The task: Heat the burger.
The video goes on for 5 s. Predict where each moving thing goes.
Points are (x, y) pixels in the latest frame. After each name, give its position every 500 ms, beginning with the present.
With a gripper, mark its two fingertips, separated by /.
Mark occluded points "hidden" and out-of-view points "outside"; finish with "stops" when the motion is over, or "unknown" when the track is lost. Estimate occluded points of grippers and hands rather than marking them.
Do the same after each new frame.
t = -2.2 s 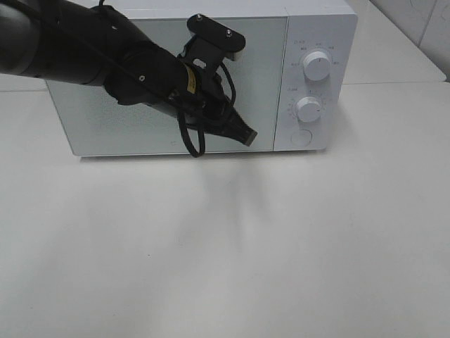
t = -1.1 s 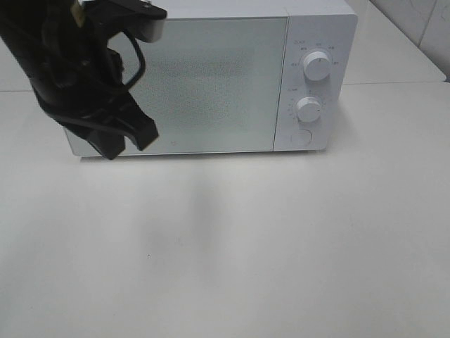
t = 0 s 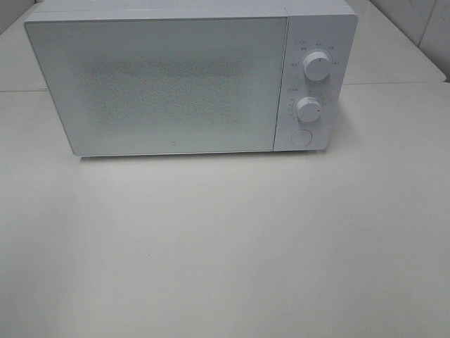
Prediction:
right gripper: outside outside outside outside outside outside outside outside (415, 72)/(437, 70) (384, 62)/(408, 58) (338, 69)/(362, 64)

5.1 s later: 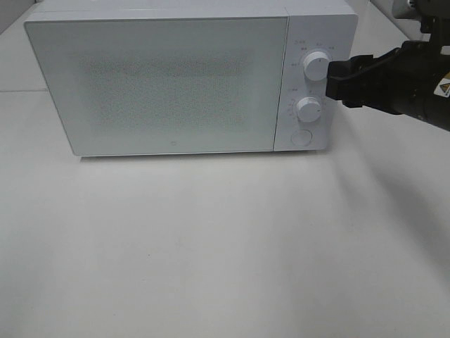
right gripper: (332, 70)/(356, 65) (307, 92)/(336, 87) (303, 106)/(337, 102) (304, 106)/(338, 104) (297, 102)/(332, 101) (292, 101)/(327, 100) (295, 111)/(325, 109) (297, 111)/(323, 110) (298, 107)/(321, 113) (303, 101)/(314, 120) (307, 99)/(309, 122)

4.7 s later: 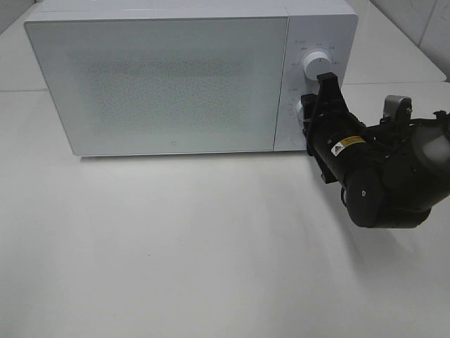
right gripper: (307, 99)/(310, 122) (308, 99)/(309, 122) (302, 101)/(311, 126) (285, 109)/(306, 130) (253, 128)/(282, 128) (266, 136)/(295, 139) (308, 128)/(336, 133) (368, 132)/(406, 132) (432, 147)/(449, 149) outside outside

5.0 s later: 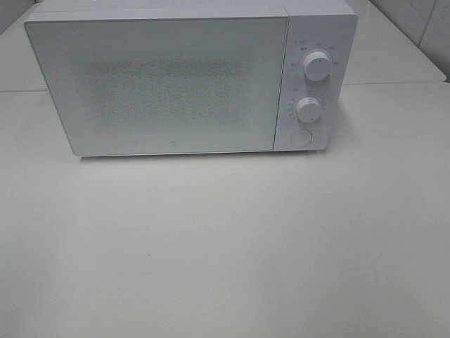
right gripper: outside outside outside outside outside outside outside outside (413, 81)/(418, 80) (357, 97)/(361, 96) (308, 115)/(312, 114)

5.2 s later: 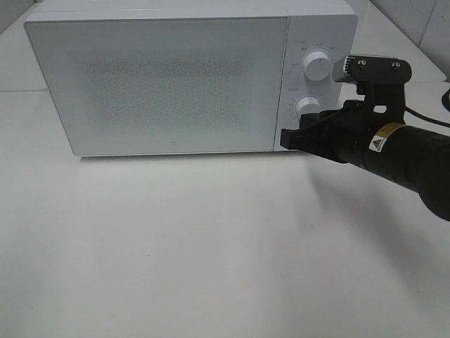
white microwave door: (166, 87) (166, 87) (166, 87) (166, 87) (166, 87) (166, 87) (166, 87) (166, 87) (166, 87) (164, 90) (157, 106)
right gripper: (301, 120)/(305, 118) (296, 134)/(299, 136) (297, 131)/(299, 135) (301, 130)/(303, 134) (306, 134)/(307, 137) (304, 136)/(305, 139) (300, 135)/(301, 138) (297, 134)/(299, 138) stops

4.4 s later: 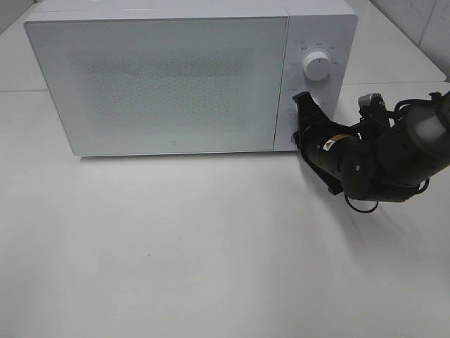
white microwave door: (166, 87) (158, 103) (151, 119) (119, 146) (109, 154) (106, 156) stops
right gripper: (295, 134)/(297, 138) (295, 135)/(296, 139) (294, 136)/(295, 139) (300, 131)/(301, 135) (290, 132)/(292, 134) (276, 133)/(279, 135) (277, 140)/(280, 141) (291, 157)/(294, 159) (306, 176)/(310, 178) (274, 171)/(278, 174) (243, 159)/(247, 164)

